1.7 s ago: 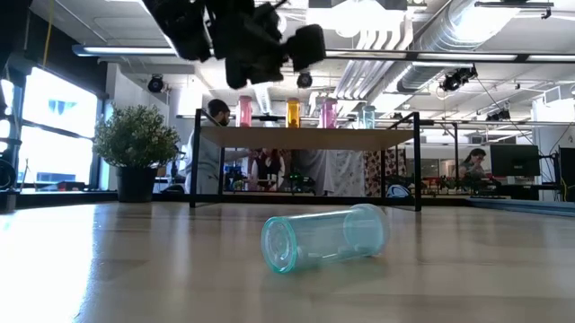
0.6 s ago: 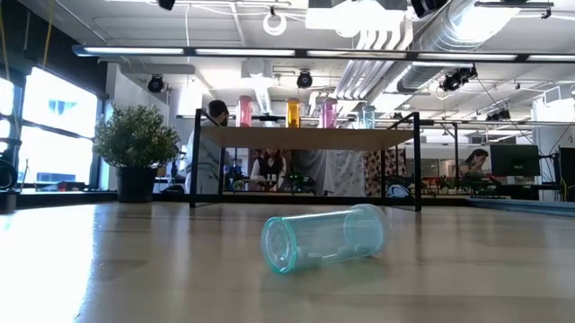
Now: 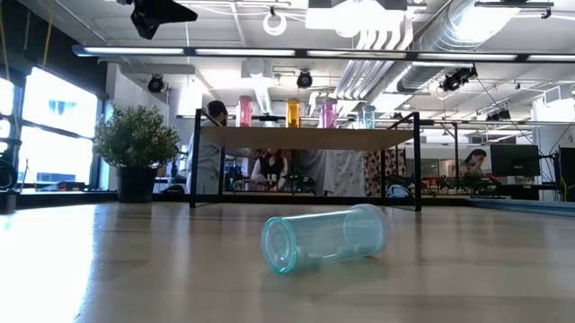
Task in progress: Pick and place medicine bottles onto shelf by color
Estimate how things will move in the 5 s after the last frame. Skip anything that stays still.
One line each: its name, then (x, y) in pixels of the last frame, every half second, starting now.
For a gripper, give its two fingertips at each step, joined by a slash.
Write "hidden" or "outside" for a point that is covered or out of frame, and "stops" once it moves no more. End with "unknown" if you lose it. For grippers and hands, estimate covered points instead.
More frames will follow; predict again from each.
teal translucent medicine bottle: (326, 238) (326, 238) (326, 238) (326, 238) (326, 238) (326, 238) (318, 236) (338, 239) (389, 239) (405, 240) (366, 190)
robot's left gripper: (198, 17)/outside (193, 22)/(190, 1) (185, 36)/(187, 11) (182, 41)/(183, 19) stops
robot's right gripper: outside outside outside outside (251, 42)/(325, 71) (265, 163)/(344, 198) (281, 194)/(350, 222) (285, 224)/(359, 249) (357, 252)/(442, 270) (375, 254)/(451, 269) (385, 256)/(428, 264)

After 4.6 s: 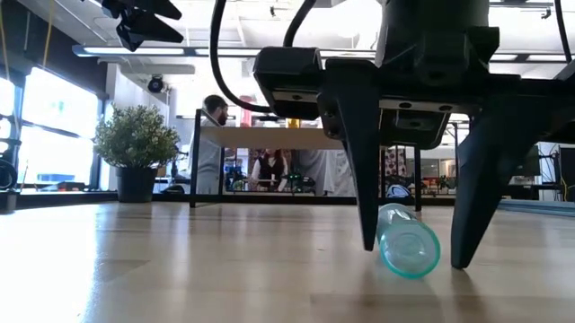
teal translucent medicine bottle: (406, 240) (360, 183) (314, 125) (284, 65) (311, 6) hidden (411, 30) (398, 58) (384, 90) (375, 109) (372, 114)
robot's left gripper: (183, 39)/(181, 19) (183, 39)/(181, 18) (183, 39)/(181, 18) (185, 36)/(182, 17) (186, 34)/(182, 16) (194, 23)/(194, 8) (194, 21)/(198, 10) (194, 23)/(198, 13) (196, 26)/(200, 17) stops
robot's right gripper: (375, 254)/(450, 269) (386, 256)/(426, 264) (306, 184)/(332, 194) (273, 71)/(287, 80) outside/(319, 6) outside (402, 14)/(410, 18) (396, 70)/(405, 73) (375, 94)/(384, 95) (363, 116)/(371, 116) (363, 117)/(371, 118)

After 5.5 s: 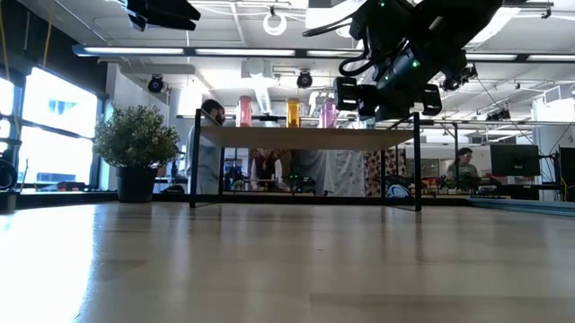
robot's left gripper: (197, 27)/(201, 18) (197, 27)/(201, 18) (197, 27)/(201, 18) (197, 27)/(201, 18) (197, 27)/(201, 19) (194, 35)/(201, 26) (190, 46)/(200, 38) (191, 45)/(201, 38) (191, 45)/(201, 37) (190, 46)/(200, 39) (202, 49)/(211, 42)
robot's right gripper: (362, 118)/(372, 118) (359, 116)/(375, 118) (354, 111)/(373, 113) (350, 81)/(369, 81) (345, 10)/(361, 18) (372, 16)/(387, 24) (361, 73)/(379, 79) (364, 97)/(383, 100) (368, 102)/(386, 103) (364, 96)/(381, 98) (352, 52)/(367, 56)

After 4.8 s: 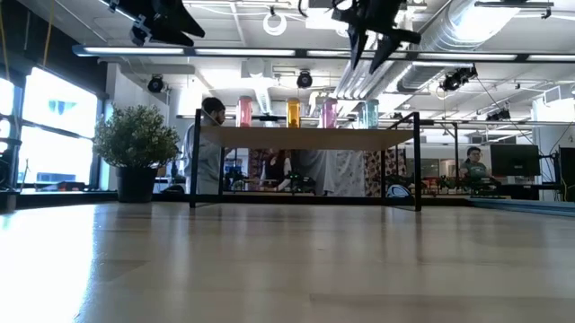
robot's left gripper: (195, 43)/(205, 36) (207, 64)/(216, 56) (224, 74)/(228, 66) (233, 88)/(237, 82) (238, 92)/(240, 85) (242, 97)/(242, 91) (245, 106)/(245, 102) (246, 113)/(246, 109) (245, 114)/(246, 111) (245, 115)/(245, 114) (246, 110)/(246, 109)
robot's right gripper: (354, 72)/(370, 75) (343, 26)/(355, 31) (328, 27)/(337, 34) stops

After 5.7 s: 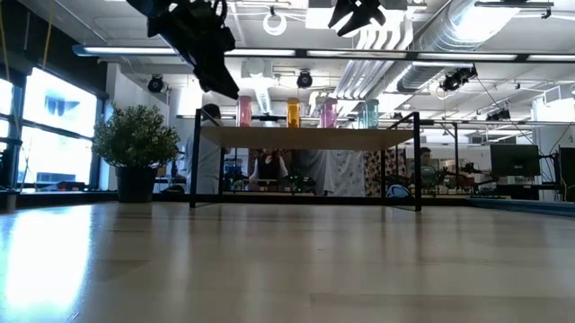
robot's left gripper: (238, 96)/(238, 90) (239, 98)/(238, 92) (238, 101)/(238, 96) (238, 102)/(238, 98) (240, 105)/(240, 101) (240, 110)/(240, 107) (241, 109)/(241, 107) (243, 102)/(244, 100) (259, 78)/(259, 74) (262, 89)/(262, 88) (258, 92)/(258, 91)

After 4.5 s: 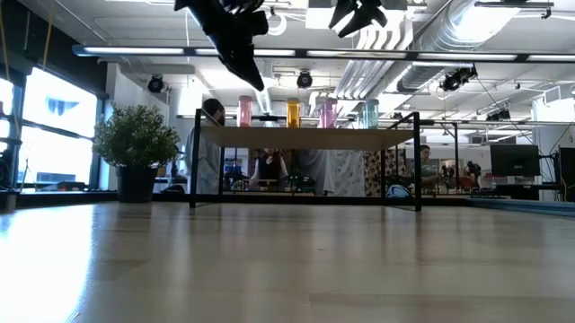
robot's left gripper: (262, 89)/(262, 88) (258, 92)/(258, 91) (256, 94)/(256, 92) (255, 95)/(255, 94) (252, 96)/(252, 96) (247, 99)/(246, 99) (253, 71)/(254, 69) (227, 35)/(225, 21) (182, 60)/(176, 45) (152, 64)/(142, 46) (149, 89)/(140, 72)
robot's right gripper: (330, 29)/(339, 37) (330, 29)/(339, 37) (330, 29)/(339, 37) (330, 29)/(339, 37) (328, 27)/(338, 36) (328, 27)/(338, 36) (328, 27)/(338, 36) (317, 8)/(324, 19) outside outside outside/(407, 6)

